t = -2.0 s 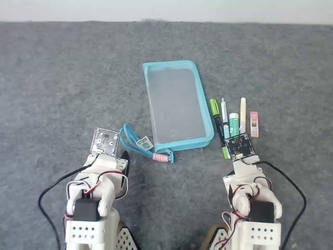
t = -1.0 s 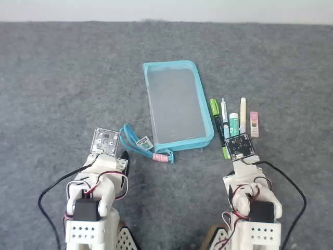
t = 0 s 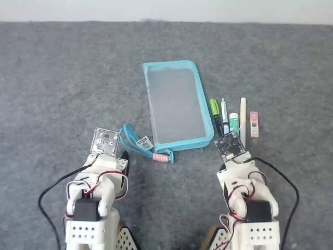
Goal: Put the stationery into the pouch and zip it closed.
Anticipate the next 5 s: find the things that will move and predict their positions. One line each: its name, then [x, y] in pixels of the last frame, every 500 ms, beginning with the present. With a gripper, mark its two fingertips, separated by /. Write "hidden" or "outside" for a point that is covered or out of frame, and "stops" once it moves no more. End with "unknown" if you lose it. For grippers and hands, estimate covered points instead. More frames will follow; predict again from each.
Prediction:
blue-trimmed mesh zipper pouch: [178, 106] [178, 106] [178, 106] [174, 98] [170, 89] [170, 85] [170, 85] [170, 85] [170, 85] [171, 85] [169, 92]
right gripper: [223, 162]/[228, 160] [211, 146]/[218, 142] [194, 141]/[204, 136] [182, 133]/[195, 128] [181, 123]/[195, 119] [168, 131]/[183, 128] [160, 138]/[176, 136] [167, 137]/[179, 136] [179, 136]/[186, 134] [188, 133]/[194, 131] [182, 134]/[187, 131]

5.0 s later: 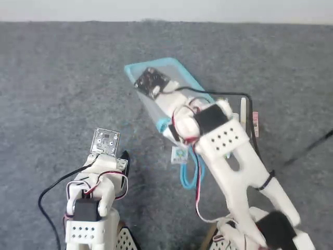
blue-trimmed mesh zipper pouch: [169, 92] [170, 100] [169, 101] [168, 101] [164, 100] [175, 106] [185, 112] [188, 114] [183, 114] [166, 110] [149, 106]
left gripper: [116, 149]/[125, 151] [113, 146]/[126, 148] [111, 124]/[135, 132] [129, 124]/[152, 133] [140, 127]/[151, 131] [143, 128]/[146, 129] [143, 125]/[149, 130] [142, 121]/[157, 135] [136, 120]/[155, 136] [124, 123]/[137, 132] [113, 126]/[119, 128]
right gripper: [182, 134]/[187, 131] [180, 146]/[184, 142] [166, 139]/[170, 135] [166, 142]/[171, 138] [168, 148]/[173, 144] [175, 159]/[179, 155] [177, 169]/[180, 165] [174, 178]/[177, 174] [175, 177]/[178, 173] [182, 161]/[186, 157] [190, 145]/[194, 141]

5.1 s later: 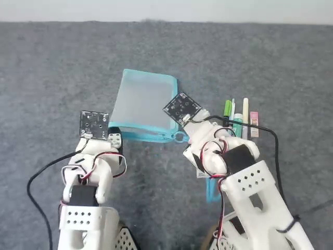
blue-trimmed mesh zipper pouch: [145, 106] [138, 104] [132, 102] [132, 102] [132, 102] [136, 102] [144, 102] [153, 102] [170, 105] [172, 104] [165, 100]
pink eraser: [254, 124] [254, 124] hidden hidden hidden hidden hidden [196, 142] [175, 156] hidden hidden
left gripper: [110, 127]/[115, 127] [103, 125]/[107, 125] [98, 123]/[102, 122] [98, 123]/[103, 123] [99, 124]/[103, 124] [104, 125]/[108, 124] [112, 125]/[117, 125] [122, 125]/[127, 126] [137, 126]/[143, 128] [144, 121]/[150, 128] [144, 122]/[150, 129]
right gripper: [191, 142]/[196, 138] [218, 138]/[231, 131] [246, 129]/[261, 125] [249, 127]/[262, 124] [250, 126]/[260, 124] [238, 130]/[246, 127] [216, 137]/[224, 132] [194, 146]/[201, 140] [176, 155]/[182, 149] [183, 135]/[190, 130] [175, 120]/[182, 116]

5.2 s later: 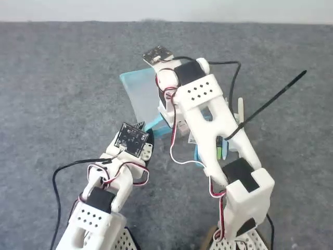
cream pen: [241, 128] [241, 128] hidden hidden hidden [248, 128] [231, 127] [204, 126] [190, 153] [181, 142] [174, 122]
green and white glue stick: [234, 132] [234, 132] [234, 132] hidden hidden [239, 126] hidden hidden [234, 131] hidden hidden
left gripper: [144, 122]/[151, 129] [145, 122]/[152, 129] [134, 121]/[140, 128] [134, 121]/[140, 128] [134, 121]/[140, 128] [134, 121]/[140, 128] [134, 121]/[140, 128] [134, 121]/[140, 128] [129, 119]/[135, 126] [131, 120]/[137, 126] [135, 121]/[141, 128]
right gripper: [171, 115]/[178, 110] [163, 113]/[176, 105] [216, 117]/[228, 113] [225, 131]/[239, 127] [234, 136]/[246, 132] [243, 134]/[250, 133] [233, 138]/[239, 136] [211, 146]/[217, 142] [202, 166]/[206, 160] [192, 154]/[198, 148] [183, 133]/[191, 127]

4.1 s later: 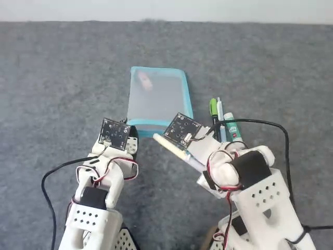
blue-trimmed mesh zipper pouch: [159, 103] [162, 104] [166, 104] [167, 104] [165, 104] [164, 105] [164, 105] [164, 105] [164, 105] [168, 103] [167, 102]
pink eraser: [145, 81] [148, 80] [152, 78] [154, 78] [154, 77] [155, 77] [155, 77] [155, 77] [155, 77] [153, 77] hidden
cream pen: [187, 158] [180, 138] [172, 119] [167, 107] [165, 108] [163, 108] [163, 108] [163, 108] [163, 108] hidden hidden
green and white glue stick: [234, 131] hidden hidden hidden hidden hidden [240, 128] [207, 129] [175, 142] hidden hidden
left gripper: [127, 119]/[134, 126] [132, 120]/[138, 127] [136, 121]/[142, 128] [138, 121]/[143, 128] [134, 121]/[140, 128] [131, 120]/[137, 128] [131, 120]/[137, 128] [131, 120]/[137, 128] [131, 120]/[137, 128] [140, 122]/[146, 129] [143, 122]/[150, 129]
right gripper: [200, 170]/[204, 164] [191, 150]/[197, 143] [181, 129]/[190, 123] [184, 121]/[195, 114] [206, 129]/[219, 123] [228, 137]/[243, 131] [234, 132]/[245, 129] [206, 136]/[215, 130] [175, 149]/[182, 142] [171, 132]/[179, 126] [160, 121]/[172, 113]

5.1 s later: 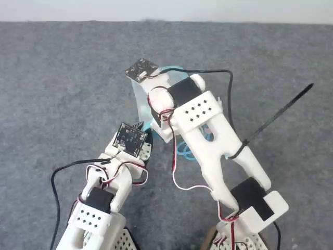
blue-trimmed mesh zipper pouch: [166, 102] [165, 103] [163, 104] [163, 105] [163, 105] [163, 105] [163, 105] [163, 105] [163, 102] [163, 102] [152, 104]
pink eraser: hidden hidden [155, 77] [155, 77] [155, 77] [155, 77] [155, 77] [155, 77] [150, 76] hidden [147, 77]
cream pen: hidden hidden [160, 101] [160, 101] [160, 101] [160, 101] [160, 101] [160, 101] [159, 99] hidden [150, 101]
green and white glue stick: hidden hidden [150, 91] [150, 91] [150, 91] [150, 91] [150, 91] [150, 91] [148, 90] hidden [142, 91]
light blue pen: [223, 128] [223, 128] [223, 128] [223, 128] [226, 125] [220, 128] [193, 147] [181, 149] [172, 125] hidden [143, 121]
left gripper: [144, 122]/[150, 129] [137, 121]/[143, 128] [130, 120]/[137, 128] [129, 120]/[135, 128] [129, 120]/[135, 128] [129, 120]/[135, 127] [129, 119]/[135, 126] [129, 119]/[135, 126] [132, 119]/[138, 126] [134, 119]/[140, 126] [116, 118]/[122, 124]
right gripper: [158, 119]/[170, 110] [182, 129]/[194, 122] [206, 139]/[219, 133] [217, 139]/[226, 135] [225, 135]/[231, 133] [223, 139]/[228, 136] [203, 159]/[208, 155] [191, 161]/[195, 156] [181, 136]/[185, 131] [161, 119]/[170, 111] [186, 112]/[197, 104]

